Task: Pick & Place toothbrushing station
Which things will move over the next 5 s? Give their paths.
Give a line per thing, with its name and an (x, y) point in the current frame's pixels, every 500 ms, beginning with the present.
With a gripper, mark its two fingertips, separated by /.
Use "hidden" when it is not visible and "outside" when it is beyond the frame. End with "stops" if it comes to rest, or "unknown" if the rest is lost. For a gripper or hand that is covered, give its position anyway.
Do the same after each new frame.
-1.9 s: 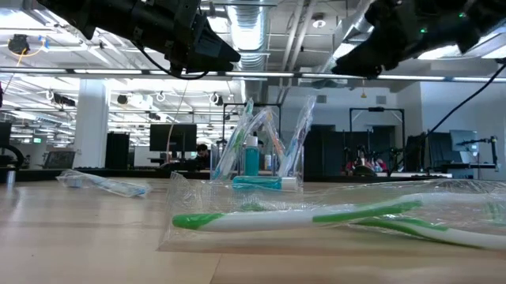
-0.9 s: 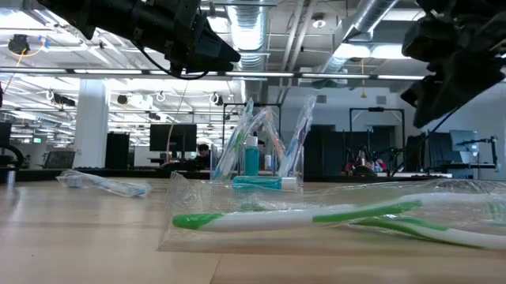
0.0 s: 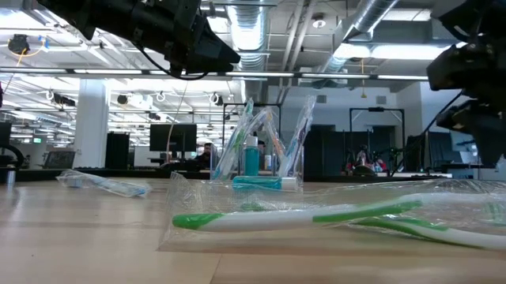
robot's right gripper: outside/(492, 166) outside outside/(497, 194) outside/(495, 187) outside/(503, 186) outside/(498, 187) outside/(496, 187) outside/(493, 187) outside/(494, 187) outside/(497, 199) (497, 198)/(496, 198)

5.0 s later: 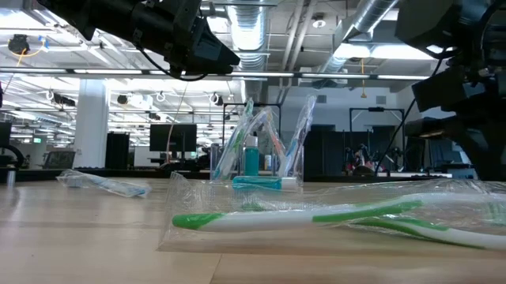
orange toothbrush in clear wrapper: hidden hidden hidden (347, 128) (313, 113) (285, 60) (270, 36) (263, 21) (265, 21) (251, 30) (251, 29)
robot's left gripper: (233, 69)/(239, 62) (233, 69)/(239, 62) (233, 69)/(239, 62) (233, 69)/(239, 62) (233, 69)/(239, 62) (233, 69)/(239, 62) (241, 49)/(246, 37) (248, 33)/(253, 20) (260, 33)/(265, 20) (261, 21)/(264, 6) (262, 22)/(264, 12)
robot's right gripper: (497, 198)/(496, 198) (457, 190)/(457, 190) (393, 142)/(393, 142) (333, 115)/(333, 115) (294, 94)/(294, 94) (275, 45)/(275, 45) (264, 5)/(264, 5) outside outside (249, 4)/(249, 4) (250, 1)/(250, 1)

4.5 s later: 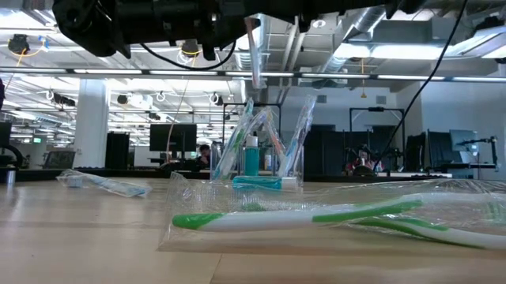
orange toothbrush in clear wrapper: (251, 30) (251, 29) (250, 29) (249, 32) (248, 43) (246, 58) (239, 72) (227, 81) (228, 99) (229, 120) (228, 128)
robot's left gripper: (261, 21)/(264, 6) (262, 22)/(264, 12) (263, 18)/(263, 17) (263, 19)/(263, 18) (261, 35)/(262, 34) (258, 52)/(258, 51) (251, 71)/(251, 70) (236, 72)/(236, 72) (237, 98)/(237, 97) (237, 120)/(238, 120) (236, 128)/(237, 128)
robot's right gripper: (249, 4)/(249, 4) (250, 1)/(250, 1) (250, 4)/(250, 4) (250, 3)/(251, 6) (271, 2)/(274, 11) (289, 25)/(290, 32) (296, 29)/(296, 35) (297, 27)/(296, 34) (297, 28)/(296, 35) (297, 29)/(296, 35) (296, 35)/(295, 41)

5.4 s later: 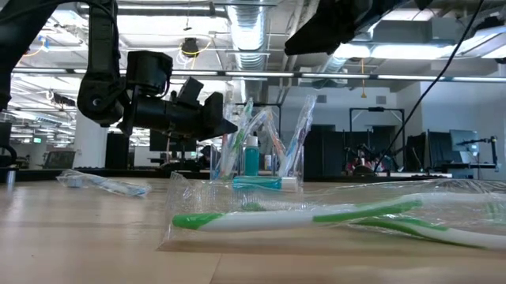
orange toothbrush in clear wrapper: (228, 129) (226, 133) (224, 136) stops
robot's left gripper: (235, 130)/(237, 129) (234, 132)/(238, 129) (226, 121)/(234, 117) (210, 103)/(216, 96) (208, 124)/(209, 117) (190, 158)/(188, 152) (177, 168)/(173, 161) (148, 152)/(141, 143) (114, 150)/(105, 142) (89, 167)/(76, 165) (86, 180)/(72, 180)

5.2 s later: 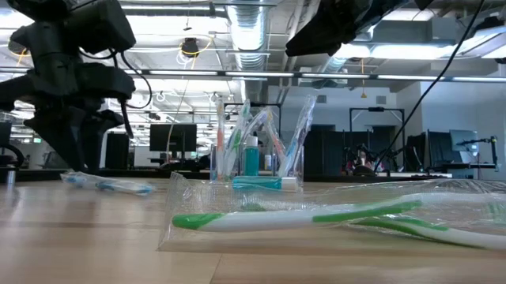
blue toothbrush in clear wrapper: (107, 184) (107, 184) (107, 184) (108, 183) (121, 171) (157, 138) (183, 103) (196, 82) (201, 72) (205, 63) (212, 50)
robot's left gripper: (94, 171)/(81, 171) (98, 172)/(85, 174) (96, 184)/(82, 189) (91, 186)/(86, 187) (86, 185)/(85, 185) (124, 147)/(124, 147) (169, 104)/(169, 104) (179, 88)/(179, 88) (182, 82)/(182, 82) (192, 64)/(192, 64) (201, 51)/(201, 51)
robot's right gripper: (287, 48)/(287, 53) (287, 49)/(287, 54) (287, 49)/(287, 54) (287, 49)/(287, 54) (287, 49)/(287, 54) (288, 47)/(287, 51) (293, 32)/(289, 35) (279, 25)/(276, 24) (242, 44)/(240, 36) (232, 56)/(230, 46) (230, 48)/(228, 37)

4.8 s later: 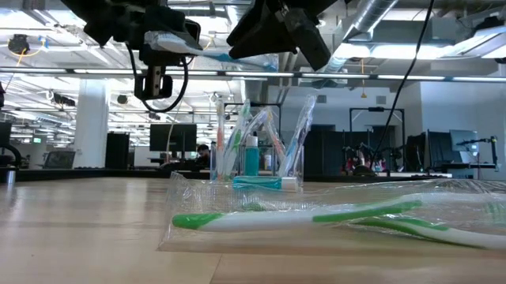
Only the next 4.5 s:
blue toothbrush in clear wrapper: (211, 53) (214, 44) (217, 30) (221, 25) (229, 35) (229, 34) (231, 39) (234, 45) (251, 45) (267, 45)
robot's left gripper: (200, 53)/(200, 53) (205, 42)/(205, 42) (211, 31)/(211, 31) (213, 26)/(213, 26) (215, 22)/(215, 22) (218, 20)/(218, 19) (214, 4)/(214, 3) (212, 2)/outside outside (199, 17)/(198, 15)
robot's right gripper: (232, 54)/(230, 43) (230, 48)/(228, 36) (228, 39)/(226, 27) (227, 36)/(226, 27) (227, 38)/(227, 37) (226, 35)/(226, 34) (227, 40)/(227, 39) (226, 40)/(226, 39) (242, 41)/(242, 40) (262, 33)/(262, 34)

